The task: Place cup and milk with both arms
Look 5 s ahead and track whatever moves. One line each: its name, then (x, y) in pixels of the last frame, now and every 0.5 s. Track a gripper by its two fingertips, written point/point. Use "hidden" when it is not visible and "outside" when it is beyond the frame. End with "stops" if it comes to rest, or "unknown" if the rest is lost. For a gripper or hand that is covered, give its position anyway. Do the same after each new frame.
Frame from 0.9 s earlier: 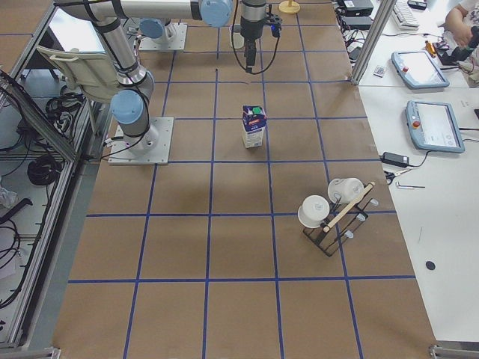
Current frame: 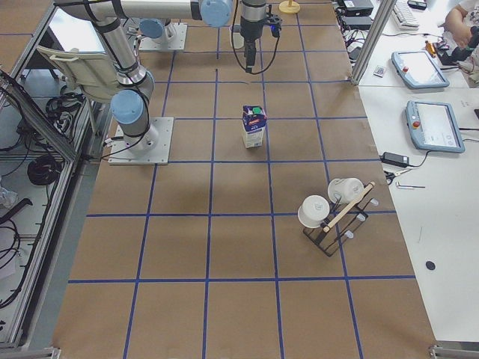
right gripper: (249, 73)/(249, 64) (249, 73)/(249, 64) (249, 73)/(249, 65) (250, 74)/(250, 66) (252, 79)/(252, 70) (258, 95)/(257, 85) (262, 105)/(259, 95) (264, 108)/(257, 99) (265, 111)/(255, 102) (264, 113)/(254, 104) (263, 115)/(253, 106)
left gripper: outside outside outside outside outside outside outside outside (238, 34)/(244, 34) (242, 39)/(248, 39) (246, 44)/(251, 44)

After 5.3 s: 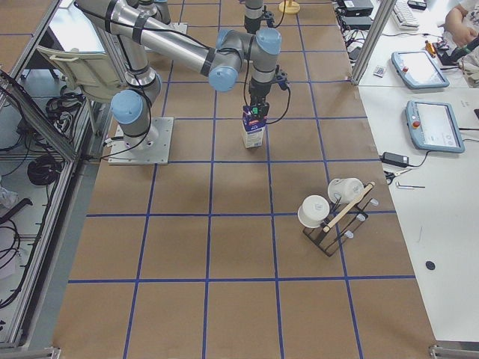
blue and white milk carton: (254, 126) (255, 126) (257, 126) (257, 118) (256, 107) (255, 96) (253, 90) (250, 85) (247, 80) stops
right gripper: (263, 116)/(253, 108) (263, 114)/(255, 107) (263, 113)/(256, 107) (261, 104)/(256, 99) (259, 93)/(256, 88) (257, 82)/(255, 76) (254, 76)/(253, 71) (252, 72)/(249, 66) (249, 67)/(246, 61) (259, 71)/(257, 64) (265, 73)/(264, 65)
left gripper: (249, 47)/(253, 47) (245, 56)/(249, 56) (241, 65)/(245, 65) (239, 65)/(244, 65) (238, 62)/(245, 62) (237, 58)/(245, 58) outside outside outside outside outside

